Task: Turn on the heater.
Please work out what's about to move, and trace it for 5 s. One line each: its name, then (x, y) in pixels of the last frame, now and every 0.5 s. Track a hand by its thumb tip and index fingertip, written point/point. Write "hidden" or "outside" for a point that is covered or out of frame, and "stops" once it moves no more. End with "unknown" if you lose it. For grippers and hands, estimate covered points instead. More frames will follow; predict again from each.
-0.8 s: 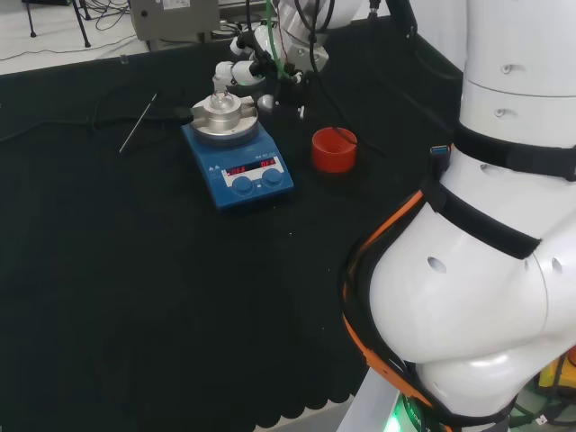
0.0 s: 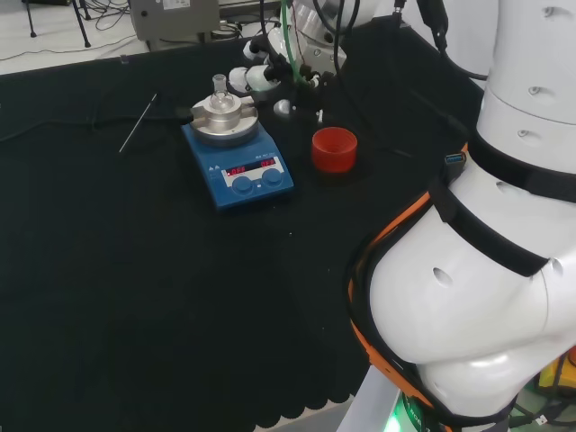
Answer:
five-fingered robot hand: (236, 80)/(248, 52) (247, 109)/(253, 73) (262, 131)/(257, 99) (275, 141)/(266, 109) (275, 155)/(265, 133) (269, 158)/(257, 139) (263, 162)/(249, 145) (259, 172)/(243, 157) (257, 182)/(239, 168) (259, 188)/(239, 173) (259, 190)/(239, 174)

